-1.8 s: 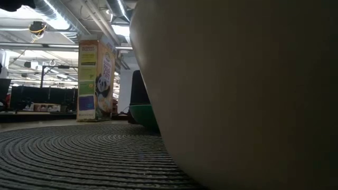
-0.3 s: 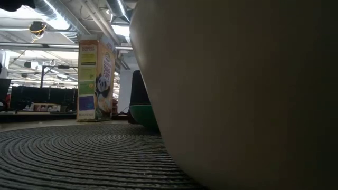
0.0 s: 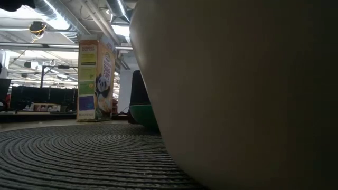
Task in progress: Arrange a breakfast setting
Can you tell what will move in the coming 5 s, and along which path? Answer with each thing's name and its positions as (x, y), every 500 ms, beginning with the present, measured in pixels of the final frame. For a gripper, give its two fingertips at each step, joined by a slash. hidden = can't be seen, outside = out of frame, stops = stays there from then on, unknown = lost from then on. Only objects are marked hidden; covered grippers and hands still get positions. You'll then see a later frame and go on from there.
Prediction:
robot's right gripper: (228, 64)/(205, 68) (207, 79)/(184, 82) (199, 90)/(175, 91) (204, 100)/(179, 102) (205, 102)/(178, 103) (213, 94)/(182, 98) (205, 58)/(177, 65) (209, 37)/(182, 46) (198, 26)/(179, 27) (226, 32)/(228, 33) (246, 51)/(262, 50)

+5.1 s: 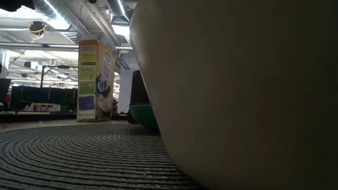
robot's right gripper: (246, 50)/(262, 51) (245, 71)/(264, 76) (242, 79)/(253, 83) (242, 79)/(249, 82) (243, 81)/(247, 82) (245, 82)/(246, 82) (242, 77)/(242, 77) (236, 66)/(236, 66) (231, 48)/(231, 48) (227, 37)/(227, 37) (221, 10)/(221, 10)

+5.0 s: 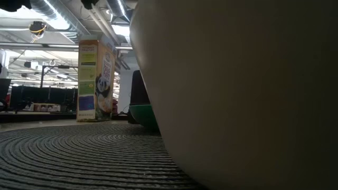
robot's left gripper: outside outside outside/(169, 27) (188, 17)/(172, 40) outside/(189, 17) outside/(193, 9) outside/(194, 6) outside/(192, 6) outside/(192, 1) outside outside
robot's right gripper: (221, 10)/(221, 10) outside outside outside outside outside outside outside outside outside outside

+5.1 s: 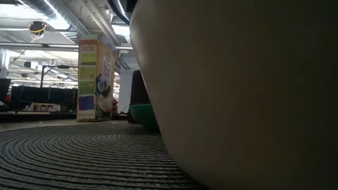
gold spoon: hidden hidden hidden hidden (41, 45) (71, 71) (61, 123) (57, 163) (68, 169) (71, 168) (71, 168)
robot's left gripper: outside outside outside outside (93, 113)/(91, 115) (130, 92)/(128, 94) (128, 133)/(126, 135) (126, 139)/(119, 145) (125, 141)/(117, 146) (130, 133)/(122, 139) (132, 105)/(126, 111)

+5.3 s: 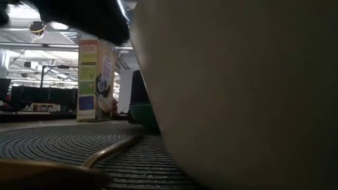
robot's left gripper: (132, 43)/(127, 47) outside outside outside outside (88, 51)/(87, 49) stops
robot's right gripper: outside outside outside outside outside/(273, 6) (271, 32)/(265, 40) (270, 47)/(263, 54) stops

